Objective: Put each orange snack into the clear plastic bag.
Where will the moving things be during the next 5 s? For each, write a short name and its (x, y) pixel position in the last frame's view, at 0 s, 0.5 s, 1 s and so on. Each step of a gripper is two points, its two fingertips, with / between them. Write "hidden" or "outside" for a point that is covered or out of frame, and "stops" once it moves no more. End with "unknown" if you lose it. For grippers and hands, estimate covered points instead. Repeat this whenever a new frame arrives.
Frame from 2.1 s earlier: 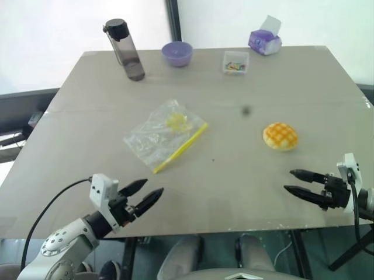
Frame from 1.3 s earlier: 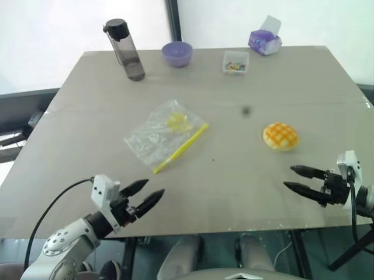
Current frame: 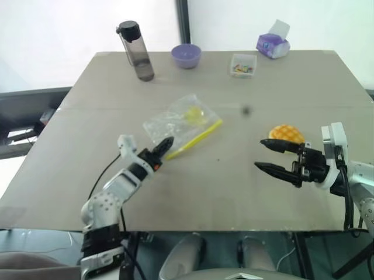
clear plastic bag with yellow zip: (182, 126) (188, 124) (194, 128) (196, 136) (194, 135) (200, 126) (206, 117) (208, 111) (205, 108) (208, 112) (206, 113)
round orange bun: (287, 139) (285, 138) (283, 137) (275, 134) (275, 134) hidden hidden hidden hidden hidden (271, 131)
left gripper: (173, 137)/(172, 142) (174, 139)/(173, 142) (195, 149)/(194, 152) (205, 161)/(204, 164) (204, 162)/(203, 165) (206, 148)/(207, 150) (208, 133)/(210, 136) (211, 119)/(219, 131) (209, 104)/(226, 127) (211, 102)/(224, 128) (211, 107)/(219, 127)
right gripper: (261, 141)/(254, 163) (261, 141)/(254, 163) (239, 136)/(231, 154) (223, 123)/(221, 142) (215, 121)/(216, 138) (218, 115)/(218, 127) (222, 109)/(220, 115) (224, 105)/(222, 108) (224, 105)/(222, 108) (225, 104)/(223, 107) (222, 107)/(220, 110)

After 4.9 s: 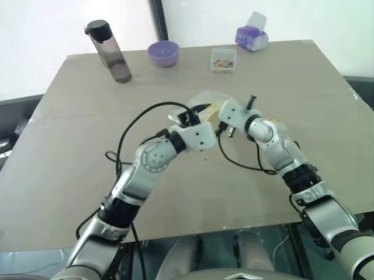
clear plastic bag with yellow zip: (206, 113) (206, 113) (206, 111) (206, 111) (205, 112) (205, 112) (207, 111) (209, 116) (210, 119) (211, 118) (213, 116)
left gripper: (211, 104)/(221, 129) (213, 117)/(213, 120) (209, 116)/(210, 118) (206, 116)/(210, 122) (202, 112)/(212, 129) (207, 117)/(210, 122) (209, 120)/(210, 122) (198, 124)/(200, 126) (203, 128)/(205, 130) (205, 128)/(207, 130) (206, 126)/(208, 128)
right gripper: (222, 107)/(220, 110) (221, 107)/(219, 110) (221, 107)/(219, 110) (221, 107)/(219, 110) (220, 110)/(218, 113) (220, 110)/(218, 113) (223, 111)/(220, 114) (243, 112)/(237, 118) (228, 117)/(226, 120) (235, 117)/(230, 124) (251, 116)/(240, 129)

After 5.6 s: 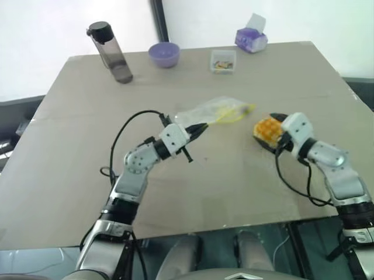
clear plastic bag with yellow zip: (214, 114) (218, 115) (219, 115) (220, 116) (222, 117) (222, 122) (221, 128) (222, 131) (221, 132) (223, 135) (225, 138)
round orange bun: (271, 132) (269, 133) (265, 132) (259, 130) (253, 128) (251, 128) (245, 129) (240, 129) (228, 129) (221, 133) (223, 137)
left gripper: (206, 123)/(208, 125) (209, 125)/(210, 127) (211, 125)/(213, 128) (213, 126)/(215, 128) (216, 128)/(217, 130) (222, 136)/(223, 139) (226, 143)/(226, 146) (230, 146)/(230, 149) (231, 146)/(232, 149) stops
right gripper: (270, 114)/(253, 136) (272, 127)/(261, 134) (268, 127)/(260, 133) (261, 126)/(256, 130) (254, 126)/(253, 128) (252, 126)/(250, 129) (246, 127)/(244, 130) (238, 125)/(237, 128) (230, 125)/(228, 128) (243, 129)/(237, 137) (259, 124)/(251, 139)

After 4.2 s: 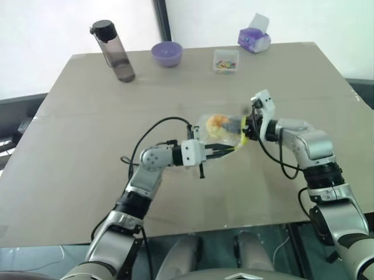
clear plastic bag with yellow zip: (221, 132) (225, 138) (226, 138) (225, 138) (231, 126) (240, 118) stops
round orange bun: (219, 127) (221, 138) (223, 137) (223, 138) (234, 125) (244, 121) stops
left gripper: (234, 146)/(235, 149) (233, 145)/(233, 148) (233, 144)/(234, 147) (231, 145)/(232, 148) (220, 126)/(221, 128) (216, 106)/(217, 109) (217, 106)/(218, 109) (219, 110)/(220, 113) (220, 114)/(221, 117) stops
right gripper: (223, 123)/(221, 127) (256, 132)/(248, 145) (261, 118)/(253, 136) (253, 121)/(251, 129) (265, 112)/(266, 116) (279, 100)/(276, 112) (265, 100)/(262, 116) (245, 102)/(244, 121) (225, 105)/(226, 126) (224, 107)/(225, 124) (225, 111)/(226, 120)

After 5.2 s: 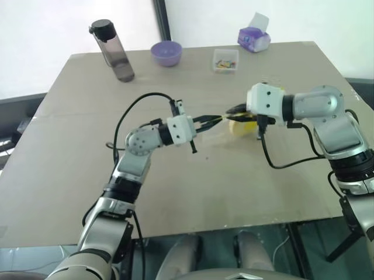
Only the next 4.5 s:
clear plastic bag with yellow zip: (241, 120) (241, 120) (241, 119) (240, 119) (240, 119) (240, 117) (241, 116) (241, 96) (231, 128) (231, 132)
round orange bun: (243, 123) (243, 123) (243, 123) (243, 123) (243, 122) (245, 121) (247, 120) (251, 104) (237, 127) (238, 127)
left gripper: (221, 116)/(223, 118) (221, 116)/(222, 118) (221, 116)/(222, 119) (220, 117)/(221, 120) (220, 116)/(221, 119) (220, 111)/(221, 114) (219, 106)/(220, 109) (218, 77)/(220, 80) (207, 129)/(208, 131) (174, 143)/(183, 153)
right gripper: (226, 113)/(226, 118) (226, 113)/(226, 117) (226, 112)/(226, 118) (226, 109)/(227, 121) (230, 112)/(230, 115) (247, 102)/(247, 106) (264, 93)/(264, 97) (277, 64)/(276, 68) (270, 128)/(269, 139) (292, 146)/(283, 164)

